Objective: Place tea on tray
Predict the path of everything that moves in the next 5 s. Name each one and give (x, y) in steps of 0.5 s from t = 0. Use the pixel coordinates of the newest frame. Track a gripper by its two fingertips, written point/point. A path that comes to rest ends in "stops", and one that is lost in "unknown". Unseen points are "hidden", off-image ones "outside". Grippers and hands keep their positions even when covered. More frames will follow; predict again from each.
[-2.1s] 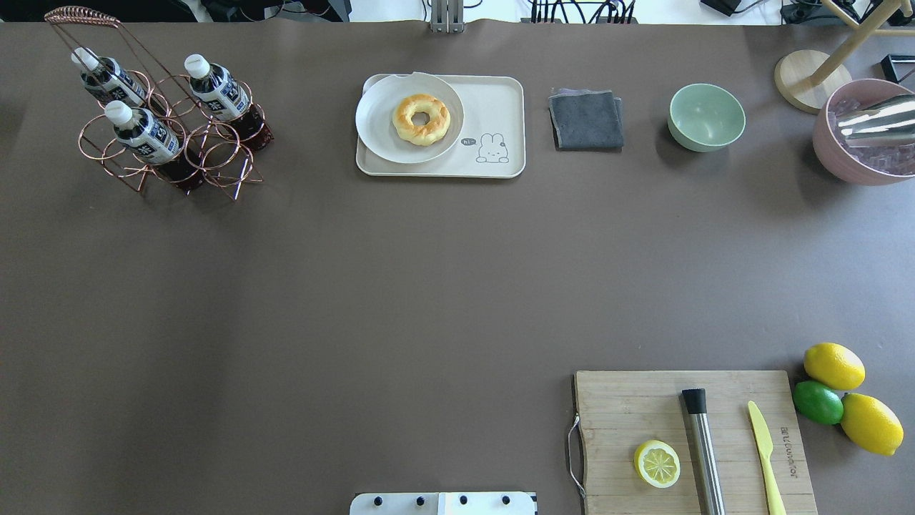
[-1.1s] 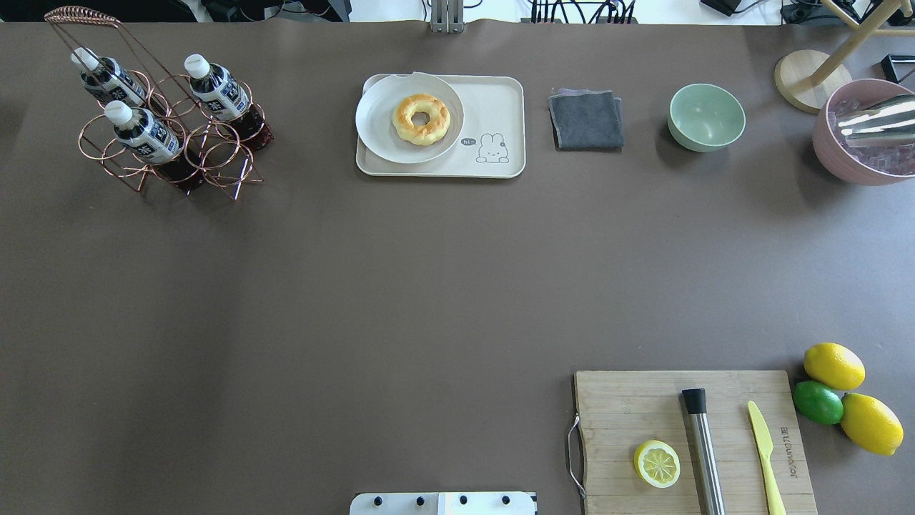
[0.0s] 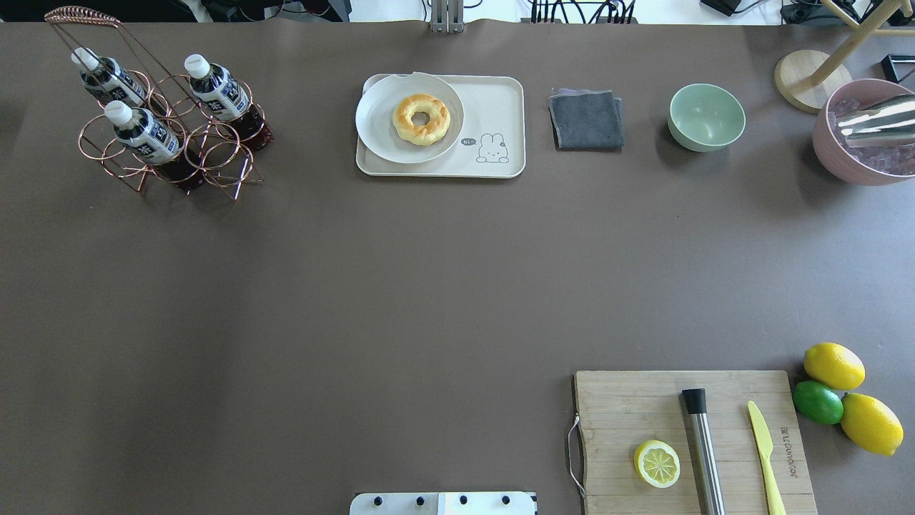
robot's left gripper: outside outside outside outside outside/(26, 163) (43, 154)/(98, 165) (71, 135)/(122, 146) (91, 116)/(142, 126) (88, 99)/(142, 111) (95, 106)/(145, 117) (117, 114)/(137, 118)

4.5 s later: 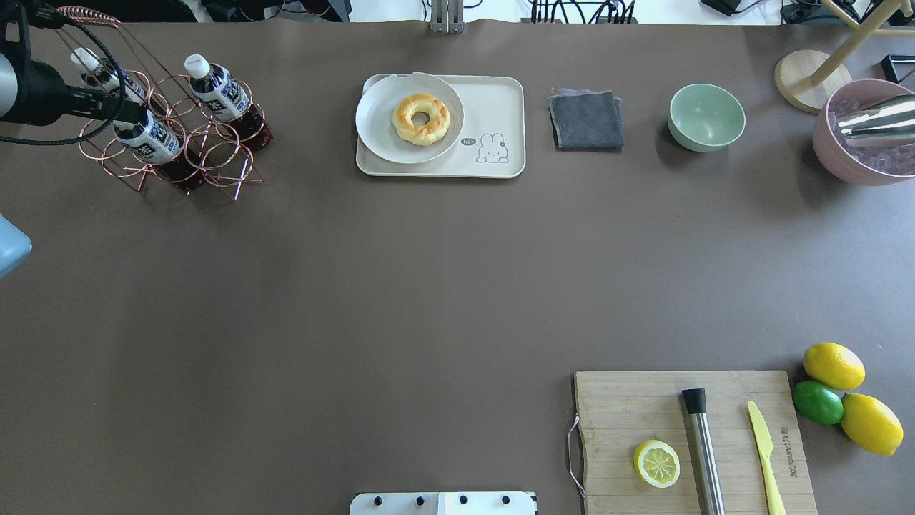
dark tea bottle with white cap: (157, 149) (157, 149) (155, 141) (116, 112) (104, 97) (182, 127) (259, 155) (328, 175) (378, 223) (418, 255) (438, 270)
robot's left gripper: (96, 107)/(146, 117) (117, 114)/(137, 118) (108, 102)/(128, 106) (45, 56)/(65, 59) outside/(5, 40) (58, 64)/(77, 64) (201, 109)/(222, 110) (312, 151)/(339, 155) (372, 198)/(398, 203) (402, 225)/(428, 230) (421, 237)/(445, 242)

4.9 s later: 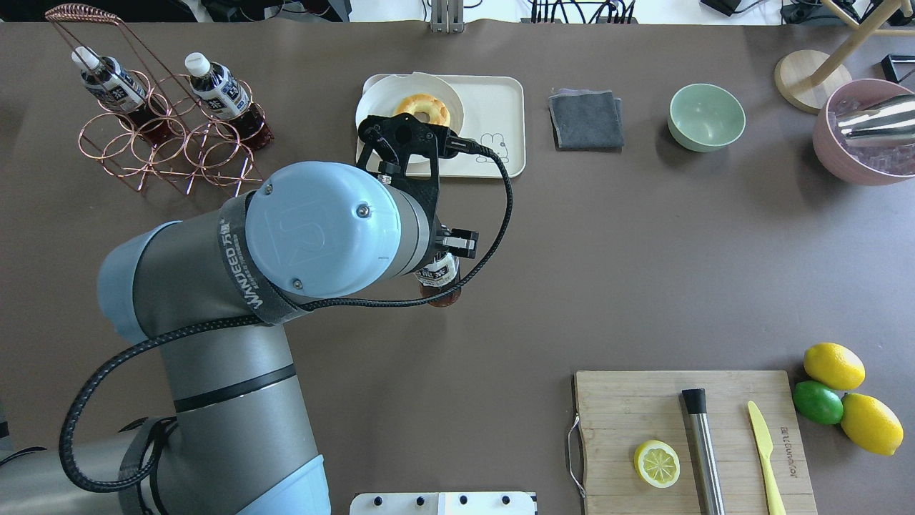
dark tea bottle with white cap: (437, 269) (438, 281) (438, 289) (435, 292) (433, 298) stops
robot's left gripper: (420, 236)/(445, 240) (421, 249)/(445, 254) (419, 259)/(443, 264) (418, 263)/(441, 268) (420, 269)/(443, 274) (416, 272)/(451, 280) (400, 261)/(466, 274) (335, 234)/(403, 248) (228, 204)/(292, 222) (120, 180)/(177, 200) (22, 153)/(74, 176)
robot's right gripper: outside outside outside outside outside outside outside (914, 218)/outside (817, 199)/(869, 197) (611, 196)/(673, 205) (464, 220)/(537, 231)

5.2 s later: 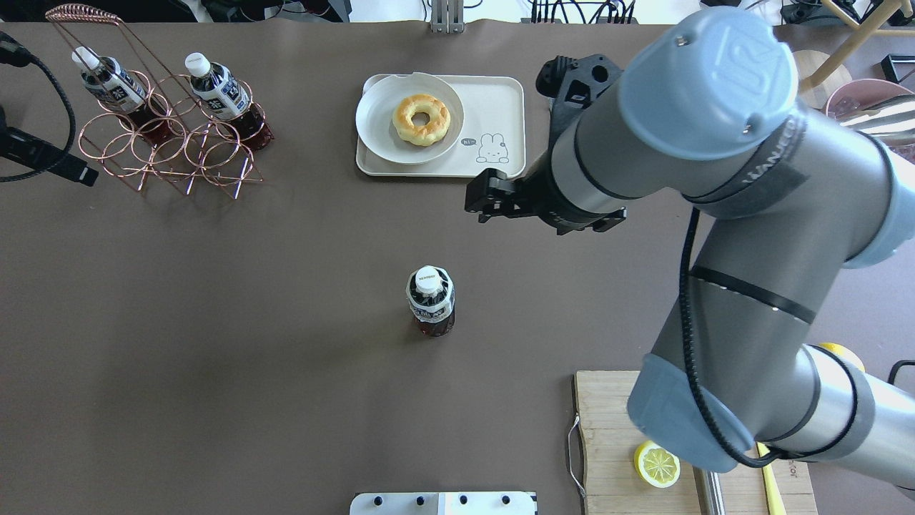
dark tea bottle with white cap: (432, 302) (432, 302) (432, 302) (432, 302) (432, 302) (432, 302) (432, 299) (448, 250) (476, 172) (498, 112) (512, 79)
robot's left gripper: outside/(47, 171) outside/(38, 168) outside/(37, 169) outside/(34, 173) outside/(32, 174) outside/(31, 175) outside/(31, 175) outside/(27, 174) outside outside outside
robot's right gripper: (433, 228)/(504, 240) (410, 259)/(473, 266) (404, 277)/(460, 281) (403, 282)/(437, 284) (407, 276)/(439, 278) (408, 275)/(441, 277) (414, 273)/(438, 275) (431, 209)/(455, 211) (480, 111)/(502, 113) (499, 42)/(520, 42) (499, 39)/(519, 39)

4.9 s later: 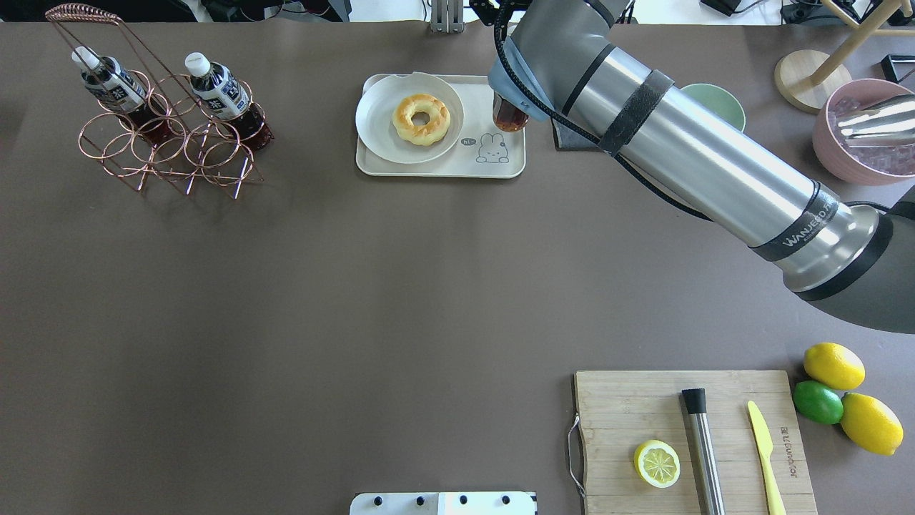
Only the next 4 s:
dark tea bottle with white cap: (513, 77) (501, 91) stops
robot's right gripper: (500, 39)/(520, 39) (490, 51)/(510, 51) (488, 56)/(511, 56) (482, 30)/(540, 33) (626, 59)/(687, 57) (818, 130)/(879, 120) outside outside outside

